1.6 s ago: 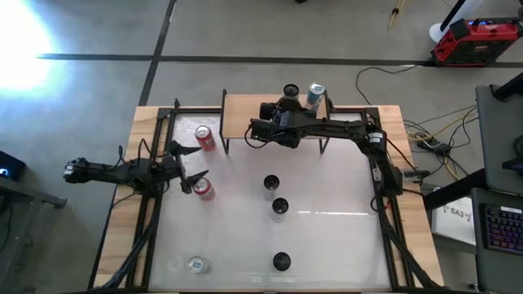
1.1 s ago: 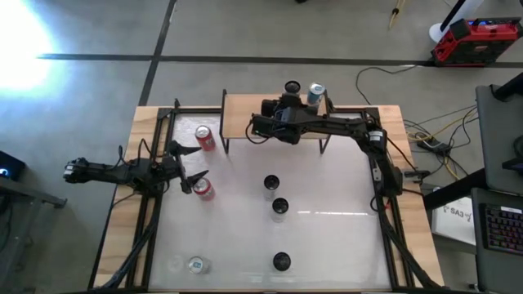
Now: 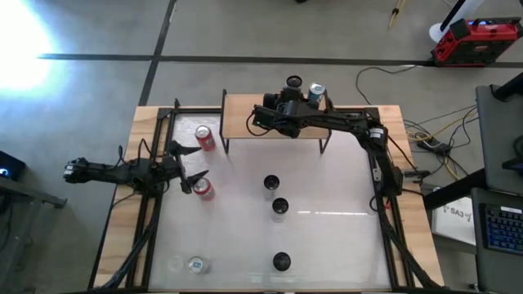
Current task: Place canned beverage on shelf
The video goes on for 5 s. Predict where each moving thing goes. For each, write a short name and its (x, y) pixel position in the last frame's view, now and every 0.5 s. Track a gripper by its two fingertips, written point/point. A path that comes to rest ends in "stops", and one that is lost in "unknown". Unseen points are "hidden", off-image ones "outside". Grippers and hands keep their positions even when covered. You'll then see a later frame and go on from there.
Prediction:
robot's right gripper: (287, 92)/(301, 94) (282, 96)/(301, 98) (277, 119)/(297, 118) (278, 143)/(298, 139) (275, 181)/(296, 176) (272, 214)/(291, 207) (272, 222)/(291, 213) (270, 214)/(289, 205) (272, 210)/(286, 206) (275, 210)/(288, 206) (285, 191)/(298, 186)

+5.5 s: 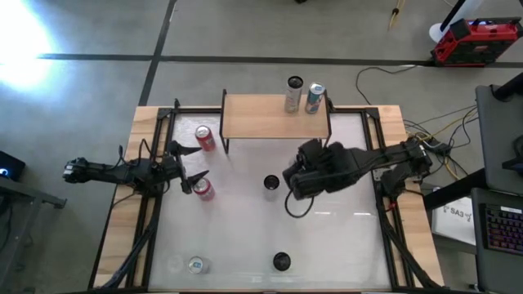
robot's right gripper: (295, 162)/(307, 155) (283, 136)/(295, 129) (272, 117)/(285, 112) (270, 113)/(282, 109) (270, 114)/(282, 108) (269, 113)/(282, 107) (269, 114)/(282, 108) (267, 114)/(283, 107) (270, 120)/(286, 114) (268, 124)/(285, 121) (269, 122)/(285, 121)

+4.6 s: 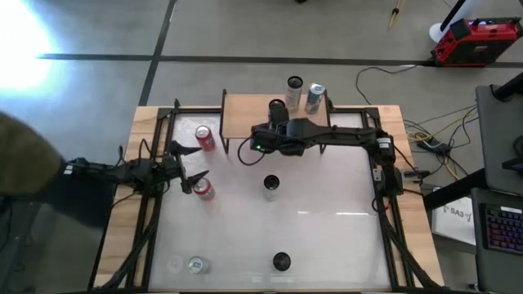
slim white can with black lid: (276, 118) (276, 115) (276, 113) (276, 113) (275, 112) (274, 111) (273, 108) (272, 105) (271, 102) stops
robot's right gripper: (267, 123)/(285, 120) (270, 121)/(283, 120) (271, 121)/(280, 120) (269, 118)/(285, 116) (266, 113)/(286, 112) (267, 111)/(282, 111) (265, 106)/(279, 106) (265, 101)/(278, 100) (263, 101)/(277, 100) (264, 97)/(278, 97) (264, 96)/(277, 96)

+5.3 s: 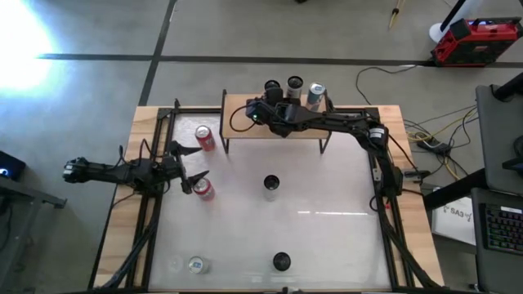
robot's right gripper: (264, 95)/(278, 95) (263, 94)/(279, 94) (263, 91)/(278, 92) (263, 91)/(278, 91) (262, 92)/(278, 93) (264, 91)/(279, 92) (264, 87)/(280, 88) (263, 88)/(280, 89) (260, 101)/(282, 100) (268, 133)/(289, 133) (278, 183)/(300, 178)

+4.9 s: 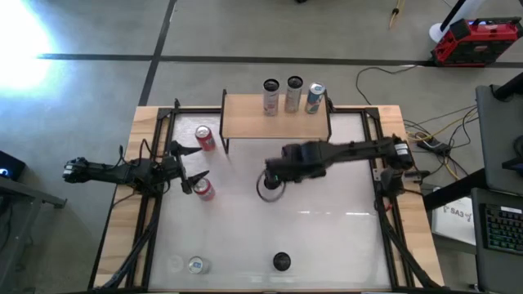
robot's right gripper: (275, 178)/(297, 173) (281, 206)/(303, 199) (281, 208)/(304, 208) (282, 234)/(306, 238) (275, 256)/(297, 253) (270, 269)/(291, 262) (270, 273)/(290, 263) (268, 269)/(288, 259) (271, 268)/(286, 261) (280, 260)/(295, 252) (295, 234)/(310, 225)

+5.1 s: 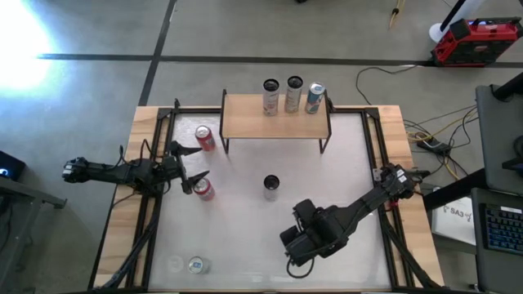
slim white can with black lid: hidden hidden hidden hidden hidden hidden hidden (289, 153) (288, 160) (284, 163) (283, 165)
robot's right gripper: (295, 233)/(310, 224) (299, 235)/(316, 230) (299, 237)/(317, 240) (295, 235)/(311, 241) (294, 233)/(309, 235) (292, 211)/(306, 207) (289, 181)/(302, 176) (286, 156)/(298, 151) (280, 160)/(293, 155) (278, 162)/(290, 158) (276, 164)/(289, 160)

